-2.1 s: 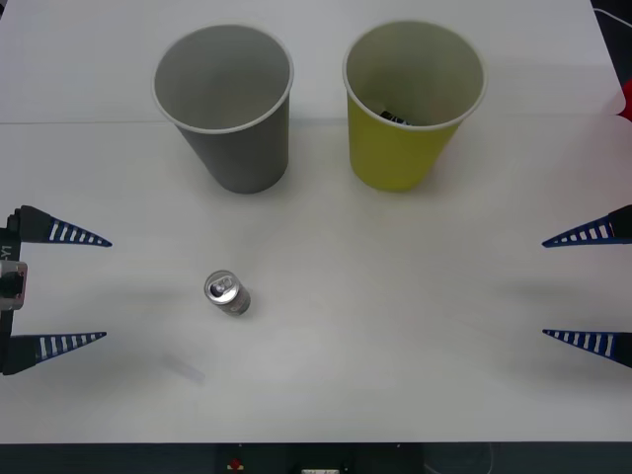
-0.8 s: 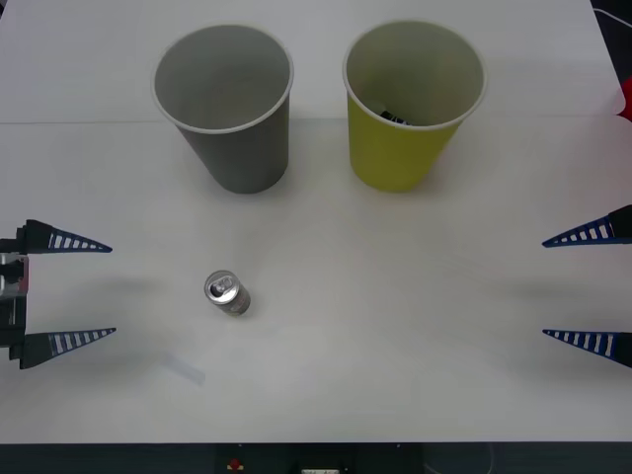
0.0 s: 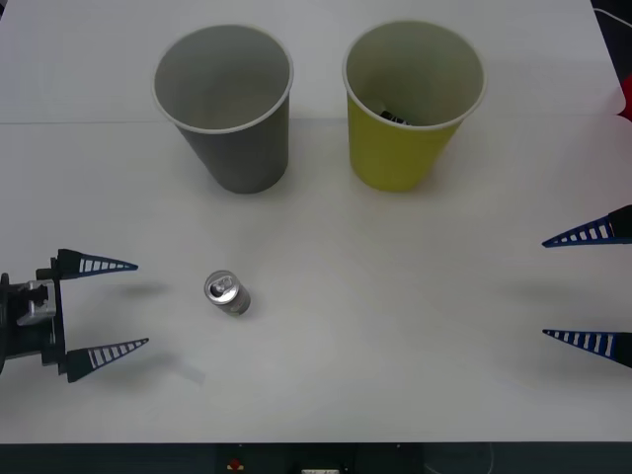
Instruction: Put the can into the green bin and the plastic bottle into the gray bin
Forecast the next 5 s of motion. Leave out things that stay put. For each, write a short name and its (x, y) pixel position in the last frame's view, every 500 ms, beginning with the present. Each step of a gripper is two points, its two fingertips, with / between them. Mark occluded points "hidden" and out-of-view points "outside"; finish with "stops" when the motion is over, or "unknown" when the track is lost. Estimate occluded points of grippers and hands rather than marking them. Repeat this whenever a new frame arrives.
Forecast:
black and silver can: (227, 293) (227, 293) (227, 293) (227, 293) (227, 293) (228, 293) (234, 290) (228, 281) (230, 268) (244, 247) (275, 206)
robot's left gripper: (150, 335)/(140, 269) (183, 332)/(169, 271) (215, 320)/(198, 263) (250, 314)/(229, 259) (265, 311)/(244, 259) (257, 290)/(253, 280) (257, 287)/(255, 283) (247, 286)/(245, 281) (253, 270)/(251, 266) (266, 250)/(264, 246) (295, 218)/(291, 214)

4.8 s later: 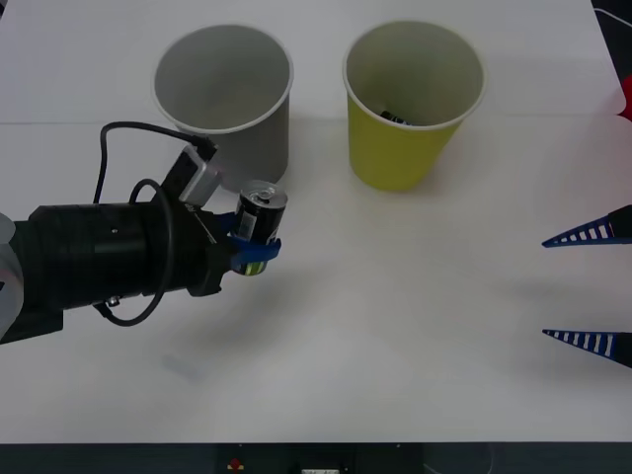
black and silver can: (257, 228) (303, 173) (344, 125) (385, 77) (420, 37) (409, 82) hidden hidden hidden hidden hidden
robot's left gripper: (281, 233)/(277, 229) (325, 182)/(321, 177) (389, 85)/(384, 82) (424, 39)/(420, 36) (435, 39)/(430, 36) (442, 59)/(415, 36) (419, 72)/(378, 21) (357, 127)/(325, 61) (293, 213)/(270, 136) (221, 275)/(210, 195) (167, 313)/(162, 232)

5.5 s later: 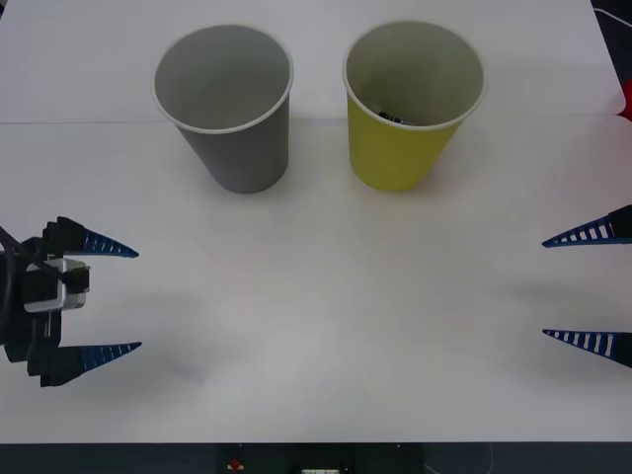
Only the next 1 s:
robot's left gripper: (137, 343)/(137, 261) (125, 337)/(124, 259) (122, 340)/(122, 261)

